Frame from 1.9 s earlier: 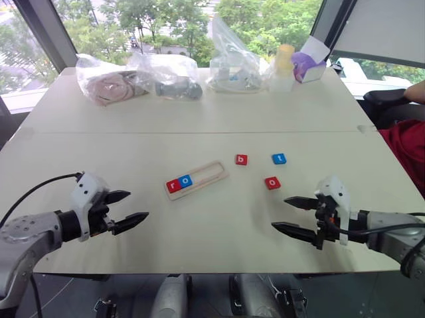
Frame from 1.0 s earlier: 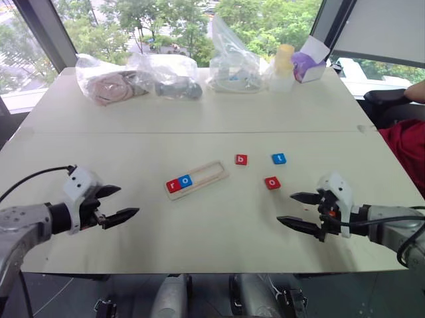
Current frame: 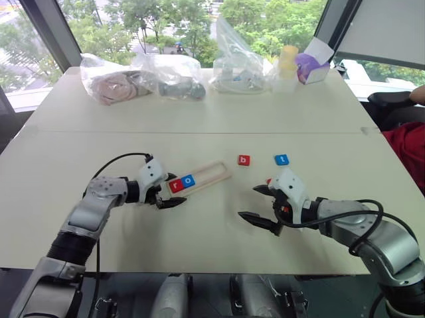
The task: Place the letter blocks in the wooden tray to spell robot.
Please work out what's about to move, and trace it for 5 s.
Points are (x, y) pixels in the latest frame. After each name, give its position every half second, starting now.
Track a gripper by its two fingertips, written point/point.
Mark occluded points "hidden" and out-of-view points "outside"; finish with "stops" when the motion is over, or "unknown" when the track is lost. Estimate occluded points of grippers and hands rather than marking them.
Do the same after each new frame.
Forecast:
wooden tray: (199, 180) (205, 185) (210, 190) (209, 192) (205, 192) stops
red letter r block: (176, 185) (182, 186) (187, 187) (186, 189) (182, 190) stops
blue letter o block: (188, 181) (195, 184) (201, 187) (200, 189) (196, 189) stops
red letter b block: (244, 160) (243, 160) (243, 160) (241, 159) (236, 158) (245, 164) (273, 180) (294, 191) (294, 192) (296, 193) (283, 184)
red letter o block: (274, 184) (274, 184) (274, 184) hidden hidden hidden hidden (266, 180) (266, 181) (268, 182) (265, 180)
blue letter t block: (282, 160) (281, 160) (280, 160) (279, 159) (274, 157) (271, 156) (272, 157) (272, 156) (272, 157) (275, 158) (271, 156)
left gripper: (178, 177)/(187, 199) (184, 177)/(189, 200) (190, 178)/(190, 201) (168, 168)/(173, 196) (156, 162)/(167, 189) (163, 162)/(176, 190) (183, 168)/(191, 197) (195, 170)/(201, 199) (193, 174)/(197, 206) (184, 179)/(187, 211) (166, 172)/(171, 201)
right gripper: (252, 188)/(238, 213) (263, 182)/(245, 201) (274, 176)/(252, 190) (255, 161)/(234, 172) (243, 155)/(226, 161) (252, 161)/(238, 164) (282, 176)/(265, 176) (325, 166)/(297, 166) (309, 170)/(297, 193) (297, 178)/(288, 203) (283, 178)/(277, 189)

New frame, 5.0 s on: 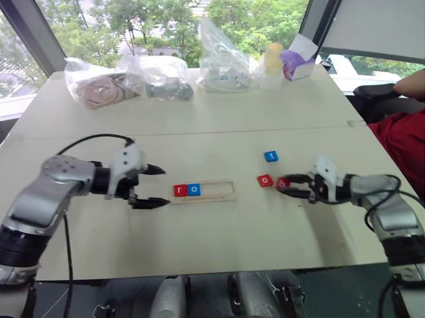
red letter b block: (283, 184) (211, 179) (212, 185) (209, 187) stops
red letter o block: (265, 180) (272, 183) (270, 182) (270, 182) (270, 182) (270, 182) hidden hidden (269, 182) (269, 182) (275, 180)
left gripper: (166, 172)/(171, 201) (146, 178)/(156, 205) (143, 179)/(156, 206) (142, 174)/(156, 201) (145, 176)/(159, 203) (147, 175)/(160, 202) (147, 175)/(160, 201) (147, 174)/(161, 200) (186, 171)/(196, 200) (208, 173)/(216, 202) (215, 173)/(222, 203)
right gripper: (283, 178)/(277, 189) (209, 172)/(206, 186) (210, 178)/(208, 191) (207, 180)/(205, 193) (205, 180)/(205, 194) (207, 180)/(207, 194) (206, 180)/(206, 201) (205, 181)/(204, 209) (261, 163)/(242, 176) (273, 174)/(249, 184) (281, 178)/(264, 182)

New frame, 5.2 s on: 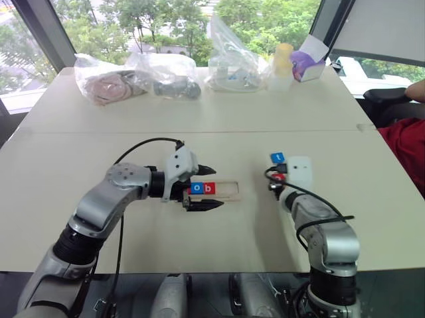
red letter o block: (278, 178) (290, 181) (290, 184) (291, 185) (293, 185) (253, 178) (223, 184) (221, 186) (219, 181) (218, 178) (217, 177)
left gripper: (216, 172)/(224, 203) (209, 172)/(214, 205) (197, 172)/(200, 205) (190, 170)/(192, 205) (187, 173)/(190, 207) (172, 175)/(176, 207) (161, 179)/(167, 210) (163, 179)/(169, 210) stops
right gripper: (286, 178)/(272, 180) (294, 177)/(282, 186) (290, 174)/(282, 193) (287, 174)/(283, 197) (289, 178)/(286, 192) (249, 172)/(246, 185) (219, 177)/(216, 191) (215, 179)/(215, 196) (218, 166)/(216, 190) (222, 158)/(219, 183) (227, 155)/(223, 180)

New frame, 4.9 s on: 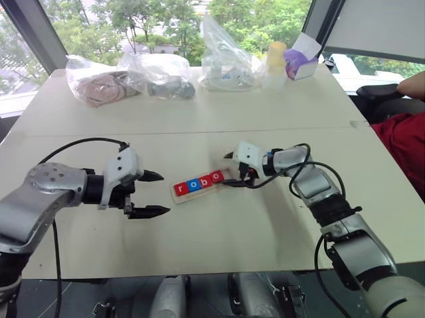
blue letter t block: (272, 157) hidden (271, 156) (273, 157) (277, 161) (276, 168) (275, 176) (273, 180) (258, 176) (242, 172) (233, 172)
left gripper: (165, 178)/(171, 209) (160, 178)/(167, 208) (174, 154)/(185, 183) (196, 152)/(206, 181) (197, 163)/(205, 193) (187, 167)/(194, 196) (177, 170)/(183, 200) (163, 177)/(169, 205) (160, 181)/(166, 211) (157, 186)/(163, 217) (155, 190)/(162, 221)
right gripper: (223, 157)/(220, 182) (243, 149)/(236, 172) (296, 145)/(274, 154) (280, 151)/(260, 159) (284, 159)/(270, 162) (286, 163)/(274, 173) (287, 168)/(277, 185) (281, 172)/(274, 193) (262, 169)/(258, 187) (243, 165)/(242, 180) (233, 164)/(233, 178)

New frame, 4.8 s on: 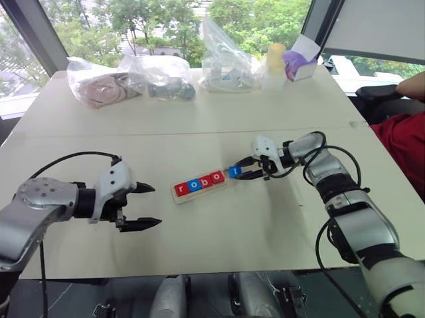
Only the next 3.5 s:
blue letter t block: (235, 172) (230, 173) (226, 174) stops
right gripper: (235, 164)/(235, 178) (230, 165)/(231, 179) (225, 167)/(226, 180) (220, 163)/(223, 184) (224, 161)/(227, 185) (230, 163)/(230, 186) (228, 164)/(229, 187) (226, 161)/(228, 186)

